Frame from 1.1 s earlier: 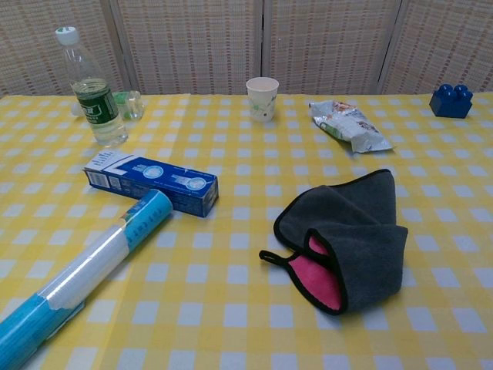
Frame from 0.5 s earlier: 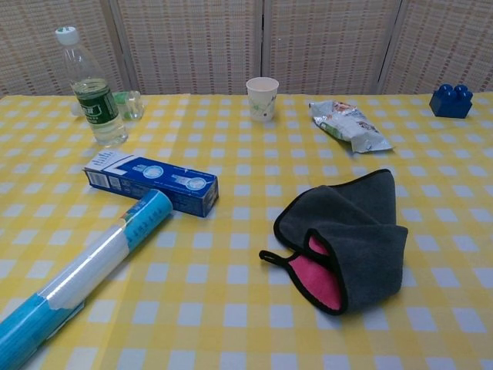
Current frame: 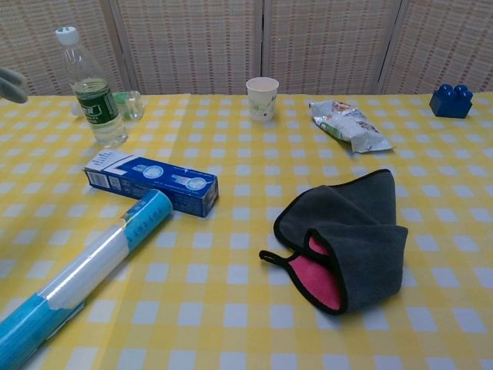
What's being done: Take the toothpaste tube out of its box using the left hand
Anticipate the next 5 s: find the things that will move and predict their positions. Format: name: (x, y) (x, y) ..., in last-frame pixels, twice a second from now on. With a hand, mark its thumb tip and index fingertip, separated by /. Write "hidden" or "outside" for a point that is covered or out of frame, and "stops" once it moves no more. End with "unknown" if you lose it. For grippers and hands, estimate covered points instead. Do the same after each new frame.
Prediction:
blue toothpaste box: (152, 182) (152, 182) (152, 182) (152, 182) (153, 180) (151, 175) (166, 166) (202, 140) (219, 96) (205, 62) (178, 45)
white toothpaste tube: hidden hidden hidden hidden hidden hidden hidden hidden (201, 130) (192, 124) (204, 136)
left robot hand: (0, 166)/(25, 99) (108, 183)/(156, 120) (155, 199)/(201, 143) (182, 209)/(221, 161) (194, 206)/(222, 170) (191, 196)/(213, 168) (204, 182)/(226, 153) (231, 139)/(251, 103) (231, 80)/(247, 35) (200, 36)/(215, 2) (158, 8)/(180, 0)

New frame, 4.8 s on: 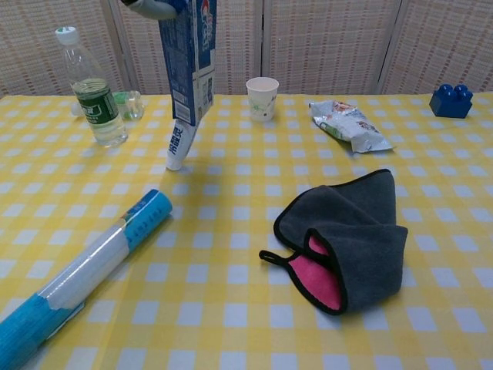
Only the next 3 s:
blue toothpaste box: (190, 48) (159, 40) (121, 72) (65, 123) (84, 155) (96, 173) (96, 173)
white toothpaste tube: (186, 123) (230, 155) (230, 163) stops
left robot hand: (176, 13)/(193, 0) (132, 0)/(160, 0) (101, 49)/(129, 6) (48, 109)/(83, 76) (78, 122)/(118, 74) (75, 128)/(111, 66) (44, 126)/(70, 54)

